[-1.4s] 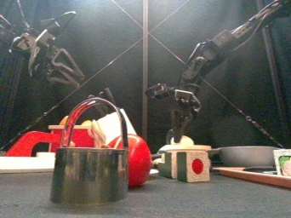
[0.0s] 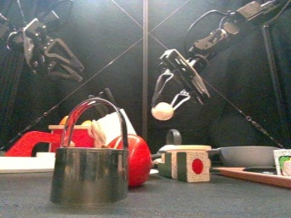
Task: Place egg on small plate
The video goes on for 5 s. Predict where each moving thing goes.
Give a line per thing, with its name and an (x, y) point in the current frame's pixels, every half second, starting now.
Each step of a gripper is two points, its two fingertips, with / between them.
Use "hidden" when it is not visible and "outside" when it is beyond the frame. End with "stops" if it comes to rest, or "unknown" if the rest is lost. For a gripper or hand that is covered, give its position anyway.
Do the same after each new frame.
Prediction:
cream egg: (163, 111) (167, 113) (170, 110) (172, 110) (168, 117) (150, 126) (139, 137) hidden hidden hidden hidden
right gripper: (153, 108)/(172, 110) (157, 110)/(177, 112) (160, 108)/(181, 108) (161, 108)/(182, 108) (157, 114)/(178, 115) (138, 122)/(161, 125) (124, 135)/(148, 140) (117, 144)/(143, 151) (117, 150)/(143, 155) (120, 154)/(145, 158) (121, 156)/(146, 160)

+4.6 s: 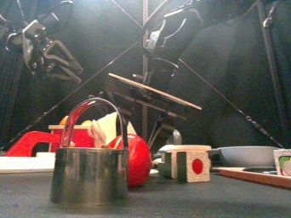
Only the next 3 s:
right gripper: (121, 155)/(145, 159) (121, 156)/(146, 160) (115, 153)/(145, 158) (109, 150)/(143, 156) (102, 146)/(140, 153) (104, 146)/(142, 152) (110, 147)/(145, 152)

